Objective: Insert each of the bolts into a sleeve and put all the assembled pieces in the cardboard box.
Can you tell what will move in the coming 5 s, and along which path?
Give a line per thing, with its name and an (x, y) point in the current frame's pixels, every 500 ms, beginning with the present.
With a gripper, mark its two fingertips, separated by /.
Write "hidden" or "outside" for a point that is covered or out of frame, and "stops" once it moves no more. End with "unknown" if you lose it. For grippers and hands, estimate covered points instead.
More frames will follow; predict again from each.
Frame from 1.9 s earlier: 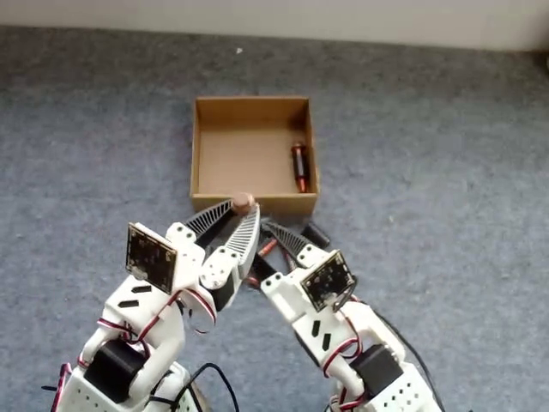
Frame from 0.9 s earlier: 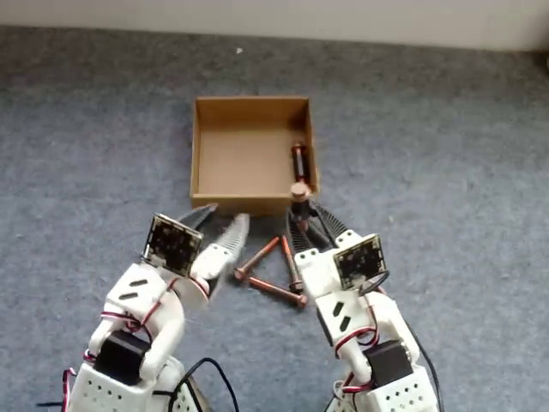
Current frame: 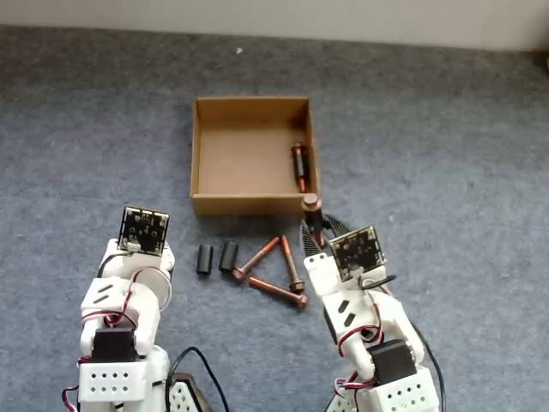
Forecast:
copper bolt: (316, 219) (285, 176) (285, 173) (285, 171) stops
black sleeve: (314, 220) (284, 176) (284, 172) (285, 168) stops
right gripper: (303, 221)/(324, 214) (276, 181)/(296, 173) (277, 178)/(296, 171) (278, 175)/(297, 168) (278, 174)/(298, 167) (286, 189)/(309, 183) (301, 223)/(324, 215) (306, 239)/(328, 229) (309, 237)/(329, 228) (311, 235)/(331, 227) (318, 237)/(337, 231)

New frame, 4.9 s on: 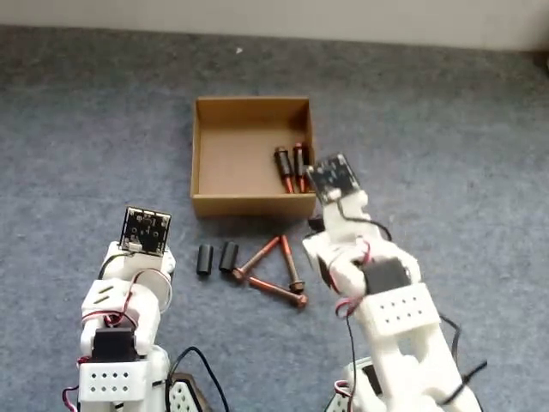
black sleeve: (319, 229) (348, 232) (372, 224) (394, 218) (406, 219) (406, 219) (407, 219) (412, 221) (433, 226) (442, 228) (442, 228)
left gripper: (143, 230)/(155, 230) (144, 230)/(156, 230) (171, 225)/(184, 228) (205, 224)/(219, 232) (261, 237)/(273, 258) (274, 252)/(282, 276) (274, 254)/(282, 277) (276, 257)/(284, 280) (280, 261)/(286, 282) (280, 262)/(286, 282) (283, 269)/(287, 283)
right gripper: (313, 238)/(332, 230) (337, 235)/(359, 233) (360, 224)/(383, 225) (380, 215)/(405, 219) (392, 215)/(416, 221) (392, 215)/(416, 221) (393, 215)/(417, 221) (398, 216)/(422, 224) (419, 220)/(443, 229) (429, 222)/(452, 233) (429, 222)/(452, 233)

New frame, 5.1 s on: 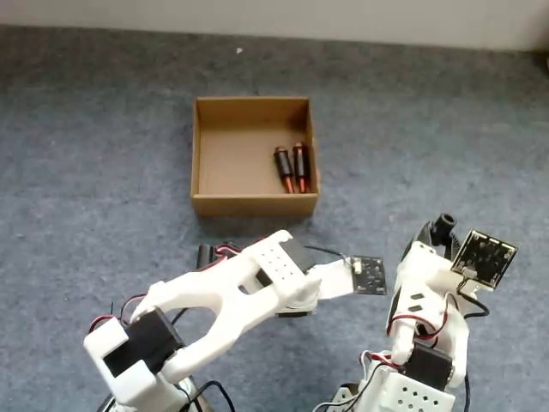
copper bolt: hidden hidden hidden (249, 214) (242, 204) (236, 195) (234, 193) (240, 205) (251, 224) (259, 232) (283, 222)
black sleeve: (442, 228) (434, 226) (390, 220) (340, 226) (308, 228) (275, 229) (256, 230) (256, 231) (256, 234) (258, 237) (283, 226)
left gripper: (284, 270)/(287, 283) (276, 243)/(282, 255) (265, 214)/(276, 223) (249, 208)/(264, 214) (236, 198)/(253, 201) (223, 188)/(241, 187) (219, 186)/(237, 183) (228, 198)/(244, 195) (238, 218)/(258, 221) (229, 228)/(267, 243) (173, 231)/(194, 233)
right gripper: (429, 222)/(452, 233) (420, 221)/(444, 231) (376, 216)/(400, 221) (327, 226)/(350, 224) (295, 231)/(318, 222) (263, 236)/(285, 220) (244, 240)/(264, 220) (245, 242)/(263, 221) (247, 244)/(265, 223) (248, 243)/(269, 220) (269, 225)/(291, 211)

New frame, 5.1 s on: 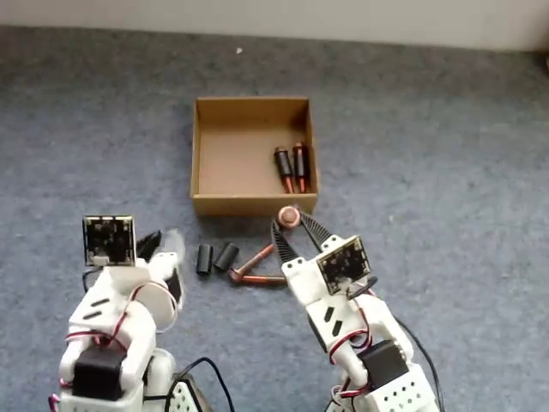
copper bolt: (289, 220) (305, 213) (312, 191) (295, 155) (274, 153) (269, 171) (247, 181) (238, 186) stops
black sleeve: (289, 223) (305, 216) (311, 196) (295, 160) (274, 155) (268, 172) (250, 182) hidden hidden hidden (244, 191)
left gripper: (160, 231)/(176, 229) (142, 228)/(149, 229) (141, 228)/(149, 228) (141, 227)/(148, 228) (141, 227)/(148, 228) (141, 227)/(148, 228) (141, 227)/(148, 228) (140, 228)/(148, 229) (138, 228)/(145, 229) stops
right gripper: (274, 221)/(297, 209) (288, 215)/(315, 209) (293, 195)/(323, 184) (278, 154)/(307, 147) (261, 150)/(285, 146) (260, 170)/(282, 164) (249, 196)/(275, 189) (219, 253)/(244, 254) (218, 252)/(242, 259) (235, 239)/(258, 244) (253, 226)/(273, 229)

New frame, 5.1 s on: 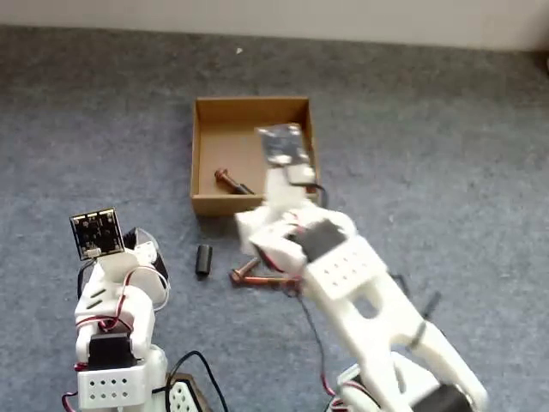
copper bolt: (274, 281) (274, 281) (274, 281) (274, 281) (274, 281) (274, 283) (274, 295) (274, 295) hidden hidden hidden
black sleeve: hidden (342, 230) (363, 227) (380, 223) (394, 221) (397, 222) (413, 225) (431, 230) stops
left gripper: (134, 228)/(142, 229) (135, 225)/(143, 226) (133, 214)/(142, 215) (173, 216)/(184, 219) (237, 225)/(250, 240) (268, 238)/(275, 263) (270, 251)/(275, 276) (274, 250)/(279, 275) (276, 265)/(280, 289) (277, 264)/(281, 283) (278, 262)/(282, 277)
right gripper: (256, 223)/(276, 226) (319, 227)/(341, 230) (351, 223)/(375, 227) (368, 218)/(392, 224) (383, 215)/(407, 223) (386, 216)/(410, 224) (401, 218)/(425, 227) (420, 222)/(443, 233) stops

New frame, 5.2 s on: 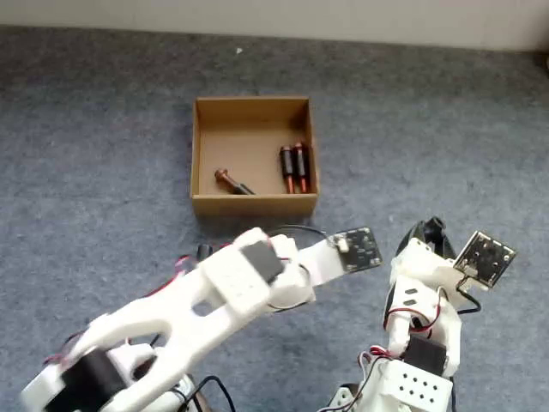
copper bolt: hidden hidden (251, 219) (238, 206) (230, 200) (234, 202) (234, 202) (240, 206) (250, 209) (268, 208) (287, 207)
black sleeve: (431, 230) (381, 227) (328, 227) (269, 240) (256, 234) (256, 232) (256, 233) (257, 233) (260, 231) (273, 221) (286, 212)
left gripper: (278, 262)/(283, 275) (264, 232)/(276, 244) (249, 207)/(268, 217) (231, 197)/(255, 203) (220, 193)/(243, 194) (224, 195)/(247, 197) (224, 195)/(247, 197) (229, 197)/(251, 200) (230, 201)/(252, 205) (206, 206)/(234, 214) (183, 211)/(216, 222)
right gripper: (420, 222)/(443, 233) (369, 222)/(393, 227) (315, 227)/(339, 223) (257, 247)/(279, 229) (244, 243)/(264, 222) (245, 242)/(264, 219) (245, 242)/(264, 220) (246, 243)/(264, 218) (250, 241)/(268, 215) (263, 228)/(284, 206) (276, 215)/(300, 197)

